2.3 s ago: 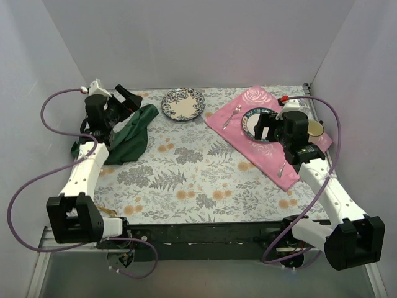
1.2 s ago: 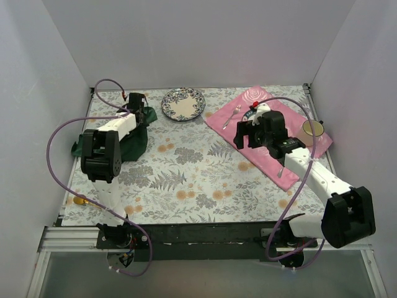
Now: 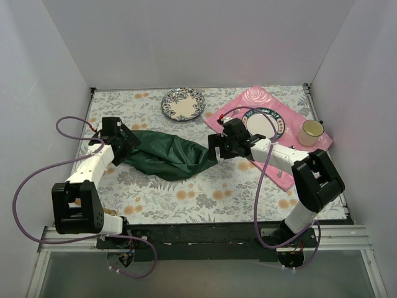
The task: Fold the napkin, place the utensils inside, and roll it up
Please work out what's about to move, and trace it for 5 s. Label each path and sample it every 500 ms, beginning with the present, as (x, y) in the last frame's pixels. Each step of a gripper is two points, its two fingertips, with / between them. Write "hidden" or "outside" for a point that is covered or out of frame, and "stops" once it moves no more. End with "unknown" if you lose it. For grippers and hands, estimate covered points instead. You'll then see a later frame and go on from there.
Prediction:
dark green napkin: (160, 154) (160, 154) (160, 154) (159, 153) (153, 152) (147, 147) (142, 136) (149, 145) (171, 170) stops
robot's left gripper: (123, 159)/(138, 144) (126, 155)/(134, 144) (135, 151)/(137, 148) (135, 144)/(136, 143) (133, 130)/(133, 129) (129, 121)/(130, 120) (78, 77)/(79, 75) (126, 79)/(128, 78) (131, 117)/(151, 109) (158, 156)/(169, 152) (148, 168)/(152, 164)
robot's right gripper: (209, 157)/(225, 154) (208, 159)/(223, 160) (198, 162)/(214, 163) (195, 159)/(212, 159) (188, 162)/(204, 160) (189, 150)/(189, 150) (168, 147)/(168, 147) (205, 154)/(205, 154) (209, 171)/(225, 164) (217, 166)/(226, 163) (179, 158)/(187, 154)

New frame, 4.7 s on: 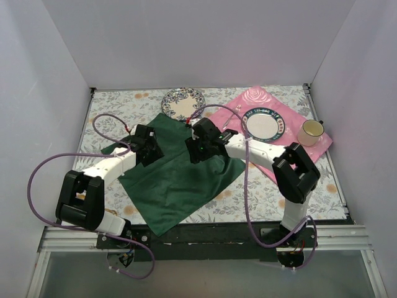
dark green napkin: (171, 170) (171, 170) (166, 178) (165, 186) (166, 185) (166, 185) (167, 187) (167, 188) (167, 188) (166, 189) (166, 191)
robot's left gripper: (153, 160)/(161, 156) (140, 160)/(153, 149) (128, 128)/(146, 112) (125, 127)/(141, 111) (159, 138)/(176, 130) (161, 138)/(165, 137) (155, 154)/(159, 152) (148, 140)/(167, 129) (141, 134)/(157, 120) (140, 134)/(156, 122) (150, 149)/(165, 144)
robot's right gripper: (192, 161)/(200, 157) (170, 151)/(177, 147) (156, 166)/(163, 161) (165, 162)/(177, 152) (198, 139)/(211, 135) (197, 134)/(210, 129) (187, 140)/(199, 136) (183, 150)/(194, 145) (171, 156)/(181, 151) (169, 177)/(177, 167) (194, 161)/(207, 154)

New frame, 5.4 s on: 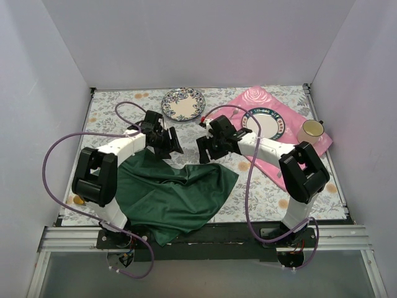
dark green napkin: (166, 192) (169, 193) (172, 194) (172, 194) (172, 194) (172, 194) (172, 194) (170, 189) (173, 183) stops
robot's left gripper: (171, 157)/(183, 152) (162, 161)/(172, 155) (150, 165)/(158, 161) (148, 165)/(154, 163) (150, 165)/(151, 164) (143, 164)/(152, 161) (146, 164)/(149, 164) (146, 143)/(147, 142) (166, 117)/(170, 116) (148, 133)/(160, 129) (129, 163)/(134, 159)
robot's right gripper: (201, 162)/(212, 157) (219, 177)/(229, 174) (219, 178)/(229, 175) (217, 179)/(227, 176) (216, 178)/(226, 175) (216, 178)/(226, 175) (216, 178)/(226, 175) (214, 174)/(224, 171) (218, 169)/(229, 166) (218, 169)/(229, 166) (217, 173)/(227, 170)

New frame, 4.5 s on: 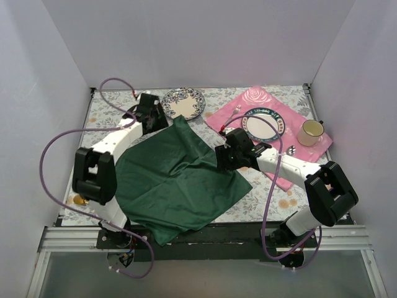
dark green napkin: (174, 181) (173, 181) (168, 179) (164, 177) (165, 172) (160, 168) (154, 165) (153, 165) (150, 163) stops
robot's left gripper: (150, 130)/(163, 125) (130, 162)/(135, 158) (121, 171)/(124, 165) (119, 176)/(123, 169) (137, 137)/(142, 129) (134, 136)/(140, 128) (128, 130)/(134, 121) (125, 131)/(133, 122) (122, 129)/(129, 118) (115, 134)/(127, 120) (94, 153)/(105, 135)
robot's right gripper: (218, 169)/(229, 166) (217, 172)/(227, 169) (209, 164)/(220, 161) (200, 144)/(210, 141) (203, 144)/(214, 139) (204, 152)/(215, 148) (197, 157)/(208, 155) (197, 157)/(208, 154) (195, 154)/(206, 151) (192, 152)/(203, 148) (189, 158)/(200, 154)

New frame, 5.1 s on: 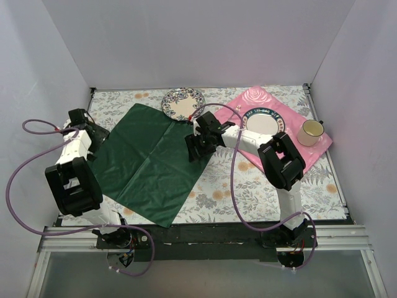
dark green napkin: (150, 163) (150, 163) (150, 163) (150, 163) (149, 163) (154, 160) (166, 156) (172, 155) stops
robot's left gripper: (95, 157)/(105, 139) (74, 179)/(78, 168) (70, 179)/(76, 172) (70, 179)/(75, 173) (73, 175)/(74, 174) (87, 144)/(88, 143) (152, 122)/(154, 122) (176, 120)/(177, 120) (187, 120)/(188, 120) (198, 122)/(199, 122) (204, 127)/(205, 127)
robot's right gripper: (190, 160)/(201, 156) (191, 161)/(201, 157) (192, 163)/(202, 159) (193, 163)/(203, 159) (193, 163)/(203, 159) (198, 161)/(208, 157) (215, 149)/(226, 147) (217, 151)/(228, 149) (217, 151)/(228, 149) (217, 152)/(228, 150) (219, 153)/(230, 151)

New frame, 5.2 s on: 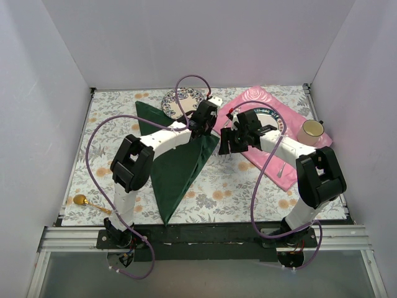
robot's left gripper: (206, 127)/(207, 127) (209, 130)/(210, 131) (211, 130)/(212, 131) (213, 130)/(214, 130) (214, 132)/(215, 133) (215, 134)/(216, 135) (211, 134)/(219, 138) (159, 130)/(163, 129) (145, 124)/(145, 123) (143, 119)/(143, 118) (143, 111)/(143, 110)
robot's right gripper: (220, 153)/(231, 151) (220, 153)/(231, 151) (221, 153)/(232, 151) (221, 153)/(233, 151) (223, 152)/(234, 151) (225, 154)/(236, 154) (226, 155)/(237, 154) (191, 173)/(199, 169) (167, 191)/(168, 191) (158, 205)/(159, 204) (162, 210)/(163, 209)

